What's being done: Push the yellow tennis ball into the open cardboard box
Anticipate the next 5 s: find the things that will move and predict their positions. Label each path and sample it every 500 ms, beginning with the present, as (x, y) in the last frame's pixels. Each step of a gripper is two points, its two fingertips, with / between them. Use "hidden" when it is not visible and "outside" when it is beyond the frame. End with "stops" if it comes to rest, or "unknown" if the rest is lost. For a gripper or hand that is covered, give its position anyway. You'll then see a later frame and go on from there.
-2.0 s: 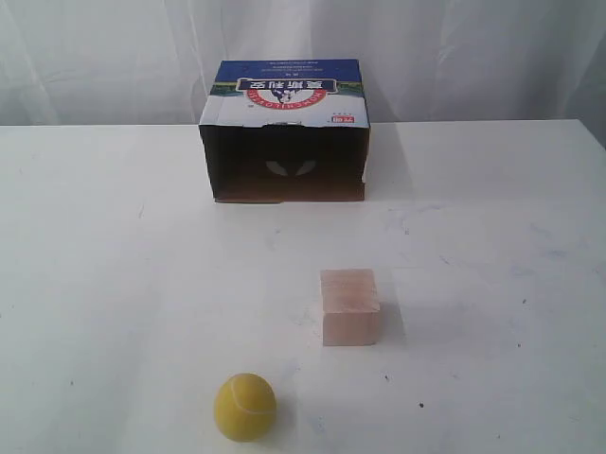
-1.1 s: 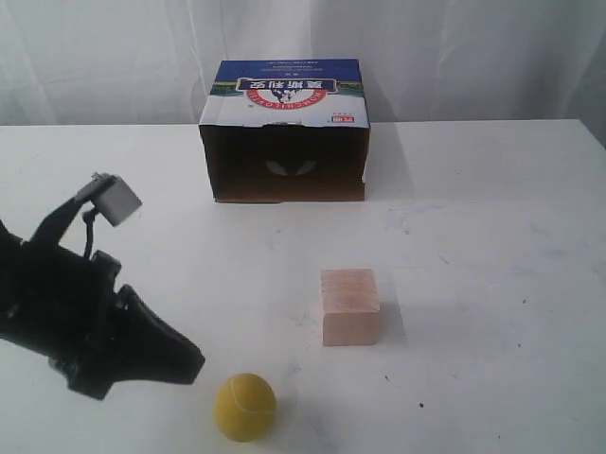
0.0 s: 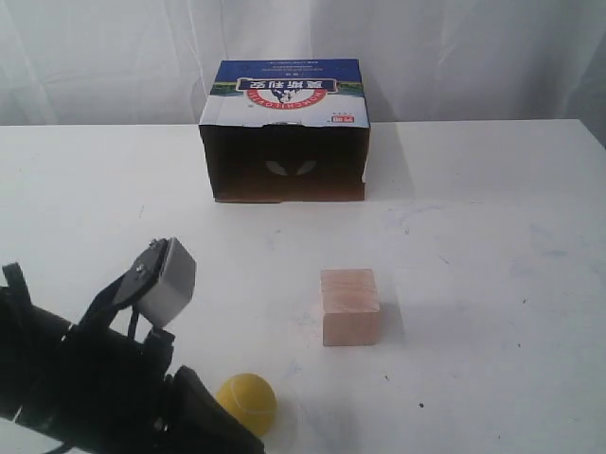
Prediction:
yellow tennis ball: (245, 407) (245, 407) (245, 407) (245, 407) (245, 407) (247, 409) (250, 406) (250, 367) (240, 319) (241, 253) (252, 205)
robot's left gripper: outside (236, 420)/(237, 425) (232, 432)/(232, 437) (240, 438)/(240, 444) (239, 436)/(239, 441) (248, 414)/(248, 419) (256, 434)/(256, 439) (260, 331)/(261, 335) (258, 237)/(260, 240) (225, 298)/(227, 301) (268, 219)/(270, 221)

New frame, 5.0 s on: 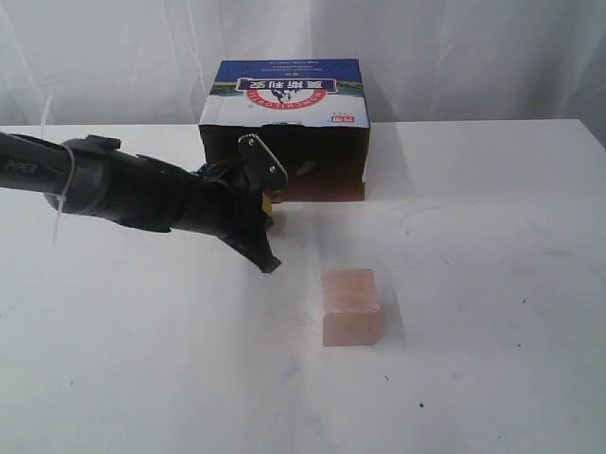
yellow tennis ball: (252, 205) (256, 187) (277, 171) (299, 164) (313, 162) (308, 167) (300, 173) (281, 166) (270, 157) (270, 151) (269, 144)
robot's left gripper: (268, 219)/(270, 221) (215, 197)/(217, 199) (234, 213)/(236, 214) (236, 199)/(239, 200) (59, 144)/(64, 144) outside outside outside outside outside outside

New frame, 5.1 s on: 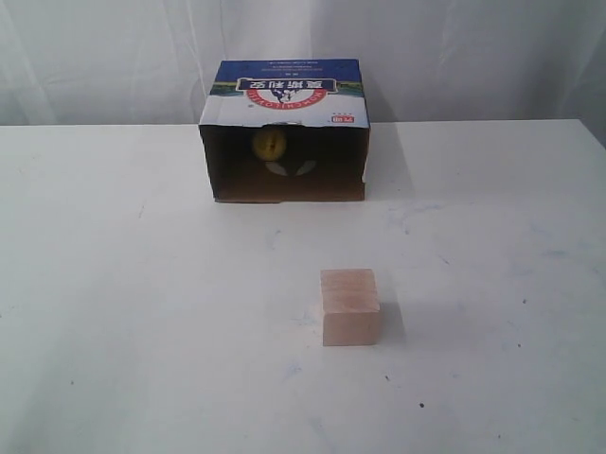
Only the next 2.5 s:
yellow tennis ball: (269, 143) (266, 130) (261, 120) (263, 125) (265, 130) (266, 134)

